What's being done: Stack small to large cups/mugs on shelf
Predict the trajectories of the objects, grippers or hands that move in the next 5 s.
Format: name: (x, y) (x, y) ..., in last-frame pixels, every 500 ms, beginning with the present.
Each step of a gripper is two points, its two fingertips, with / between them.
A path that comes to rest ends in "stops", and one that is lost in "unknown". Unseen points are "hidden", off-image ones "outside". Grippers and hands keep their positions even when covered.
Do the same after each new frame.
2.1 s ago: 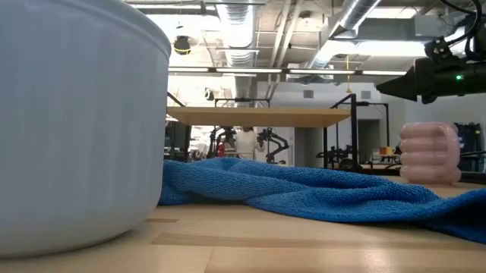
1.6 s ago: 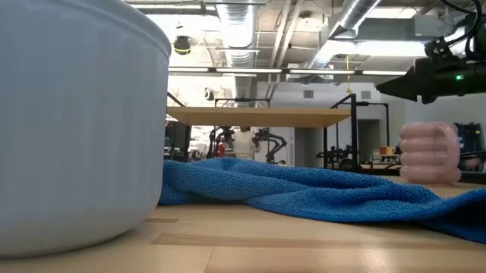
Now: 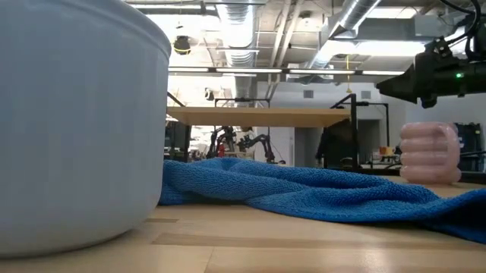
robot's right gripper: (377, 85)/(381, 91) (381, 53)/(384, 59) (389, 19)/(389, 27) (381, 7)/(380, 16) (369, 32)/(369, 41) (373, 49)/(373, 56) (384, 78)/(385, 84) (402, 95)/(403, 100) (420, 106)/(425, 108) (424, 119)/(430, 120) (425, 129)/(429, 128)

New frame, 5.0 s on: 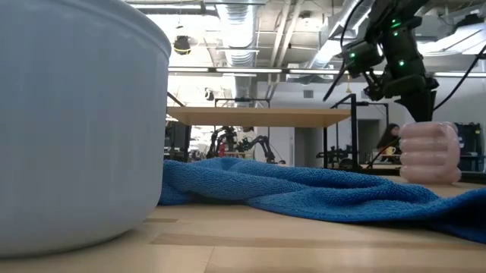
pink ribbed mug: (430, 153) (428, 153) (428, 153) (428, 153) (427, 153) (424, 151) (424, 142) (411, 121) (384, 92) (368, 74) (344, 65)
robot's right gripper: (425, 129)/(429, 128) (422, 132)/(426, 130) (420, 132)/(425, 131) (420, 132)/(425, 131) (420, 133)/(426, 132) (419, 148)/(421, 147) (424, 138)/(425, 138) (419, 113)/(419, 113) (383, 81)/(384, 81) (373, 67)/(374, 67) (352, 58)/(353, 58)

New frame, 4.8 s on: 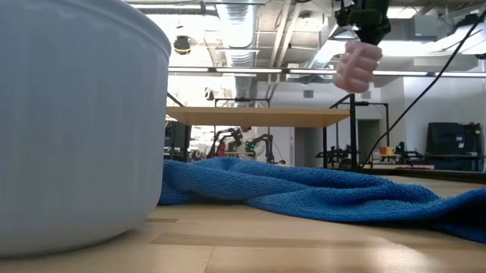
pink ribbed mug: (358, 67) (323, 62) (305, 74) (307, 78) (310, 83) (314, 85) (317, 83) (318, 85) stops
robot's right gripper: (363, 62)/(364, 62) (329, 61)/(330, 61) (308, 72)/(308, 72) (312, 77)/(312, 77) (313, 80)/(313, 80) (318, 87)/(318, 87) (320, 80)/(320, 80) (323, 85)/(323, 85) stops

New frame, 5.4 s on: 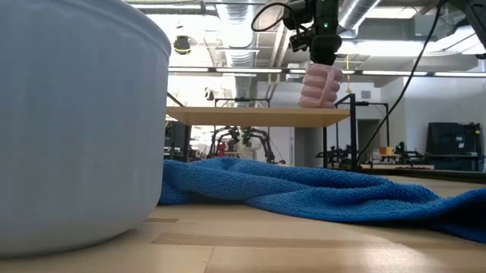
robot's right gripper: (322, 85)/(322, 85) (320, 85)/(319, 85) (315, 85)/(314, 85) (312, 85)/(312, 85) (313, 85)/(313, 84) (313, 85)/(312, 84) (311, 70)/(311, 69) (302, 48)/(302, 49) (307, 23)/(305, 27) (333, 41)/(332, 45) (356, 27)/(352, 37)

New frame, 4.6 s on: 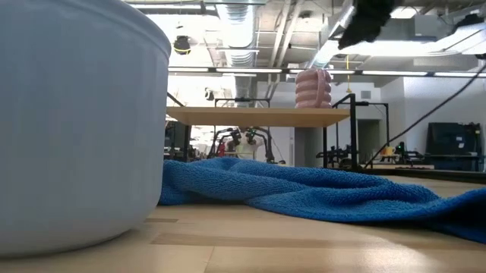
smooth lilac-grey mug: hidden hidden hidden hidden hidden hidden hidden hidden hidden (171, 46) (200, 35)
robot's left gripper: (133, 103)/(138, 101) (133, 103)/(139, 100) (129, 78)/(129, 64) (93, 78)/(98, 61) (89, 103)/(94, 92) (78, 116)/(83, 109) (76, 134)/(80, 131) (86, 137)/(86, 137) (140, 90)/(140, 90) (163, 39)/(163, 39) (192, 32)/(192, 32)
robot's right gripper: (340, 44)/(339, 49) (360, 25)/(354, 36) (360, 34)/(352, 46) (355, 44)/(349, 54) (348, 61)/(344, 68) (345, 64)/(342, 71) (347, 65)/(343, 72) stops

